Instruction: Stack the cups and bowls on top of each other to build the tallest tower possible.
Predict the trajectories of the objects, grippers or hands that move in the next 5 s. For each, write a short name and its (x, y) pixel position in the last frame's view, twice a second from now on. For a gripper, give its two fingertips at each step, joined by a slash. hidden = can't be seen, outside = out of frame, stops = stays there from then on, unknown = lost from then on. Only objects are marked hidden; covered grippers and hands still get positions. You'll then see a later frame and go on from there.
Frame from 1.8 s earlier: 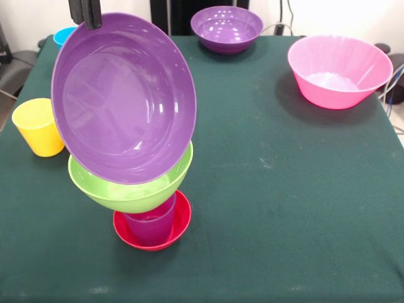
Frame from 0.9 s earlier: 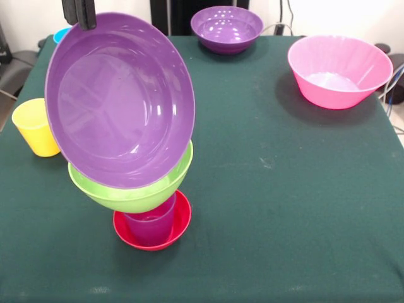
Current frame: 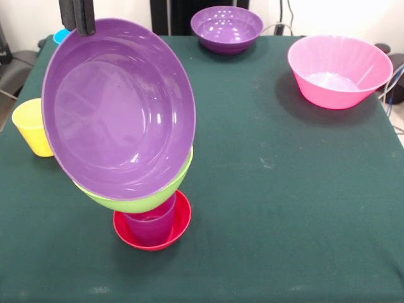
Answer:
shallow purple bowl: (118, 109) (134, 110) (148, 110) (147, 110) (147, 110) (150, 113) (152, 121) (153, 126) (151, 126) (145, 122) (135, 125)
red and black gripper: (73, 30)/(86, 34) (89, 31)/(102, 35) (103, 33)/(117, 37) (103, 33)/(117, 37) (104, 33)/(118, 37) (108, 39)/(121, 42) (111, 49)/(124, 54) (111, 57)/(124, 61) (108, 57)/(121, 61) (102, 53)/(114, 57) (86, 60)/(98, 64)

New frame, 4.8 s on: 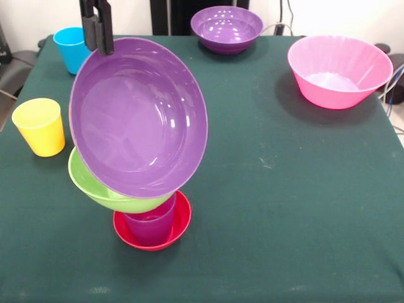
shallow purple bowl: (138, 117) (135, 137) (139, 159) (148, 164) (148, 163) (149, 162) (148, 159) (142, 151) (125, 135) (103, 112) (114, 102)
green bowl: (131, 165) (136, 170) (147, 178) hidden hidden hidden (145, 176) (139, 172) (126, 154) (106, 129) (112, 107)
translucent purple cup: (150, 215) (150, 215) (150, 215) (150, 215) (150, 215) (150, 215) (150, 215) (150, 215) (144, 205) (133, 186) (107, 186)
small red bowl: (152, 218) (152, 218) (152, 218) (152, 218) (152, 218) (152, 218) (152, 218) (152, 218) (150, 216) (141, 207) (113, 206)
red and black gripper: (94, 50)/(106, 54) (85, 74)/(96, 78) (93, 96)/(104, 100) (104, 100)/(114, 103) (104, 100)/(114, 103) (105, 99)/(116, 102) (105, 95)/(116, 98) (98, 85)/(110, 88) (83, 72)/(115, 80) (74, 63)/(116, 73) (73, 61)/(114, 71)

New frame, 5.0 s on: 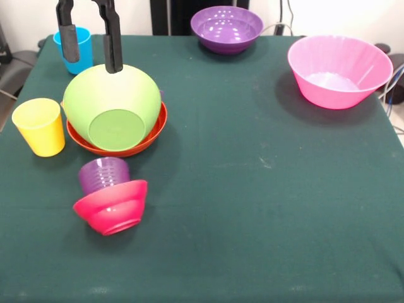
translucent purple cup: (107, 186) (63, 209) (41, 240) (33, 251) (36, 242) (46, 224) (64, 202) (76, 191) (78, 189) (73, 192) (69, 197)
small red bowl: (113, 206) (85, 223) (76, 243) (72, 250) (73, 245) (79, 234) (89, 220) (98, 212) (101, 211) (97, 213) (93, 216)
red and black gripper: (73, 61)/(114, 71) (65, 48)/(109, 58) (68, 41)/(112, 51) (78, 39)/(121, 48) (87, 43)/(130, 53) (90, 52)/(131, 60) (95, 56)/(136, 64) (109, 58)/(151, 65) (124, 62)/(165, 70) (133, 68)/(173, 76) (130, 75)/(168, 82)

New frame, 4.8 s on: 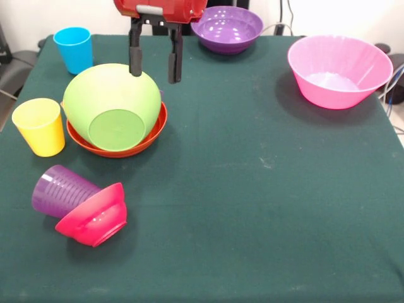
red and black gripper: (136, 75)/(175, 82) (122, 75)/(157, 82) (111, 65)/(142, 72) (106, 58)/(135, 65) (108, 60)/(137, 67) (114, 67)/(143, 76) (125, 72)/(154, 82) (131, 75)/(163, 85) (130, 76)/(162, 86) (125, 77)/(158, 87) (118, 75)/(150, 85)

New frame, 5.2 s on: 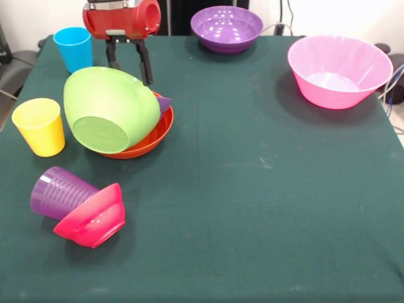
shallow purple bowl: (121, 103) (122, 103) (122, 104) (121, 118) stops
green bowl: (110, 110) (106, 114) (97, 121) (72, 165) (13, 201) (16, 246) (68, 226) (66, 221) (56, 222) (56, 227) (56, 227)
translucent purple cup: (69, 197) (69, 197) (69, 197) (56, 213) (32, 279) hidden hidden hidden hidden hidden hidden
small red bowl: (93, 216) (93, 216) (93, 216) (92, 223) (76, 271) hidden hidden hidden hidden hidden hidden
red and black gripper: (116, 74)/(148, 84) (105, 78)/(138, 87) (86, 88)/(119, 95) (71, 112)/(102, 116) (70, 121)/(100, 125) (72, 123)/(102, 126) (72, 123)/(102, 126) (78, 123)/(109, 126) (92, 121)/(127, 123) (99, 104)/(138, 106) (92, 75)/(134, 77)

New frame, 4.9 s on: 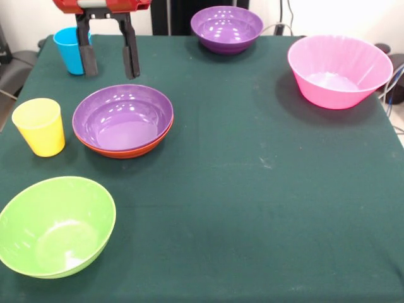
red and black gripper: (92, 75)/(133, 78) (94, 72)/(137, 75) (90, 71)/(134, 73) (76, 73)/(123, 75) (68, 92)/(113, 95) (60, 116)/(103, 119) (54, 131)/(94, 136) (52, 131)/(91, 136) (43, 121)/(83, 127) (31, 111)/(74, 115) (29, 109)/(72, 113)

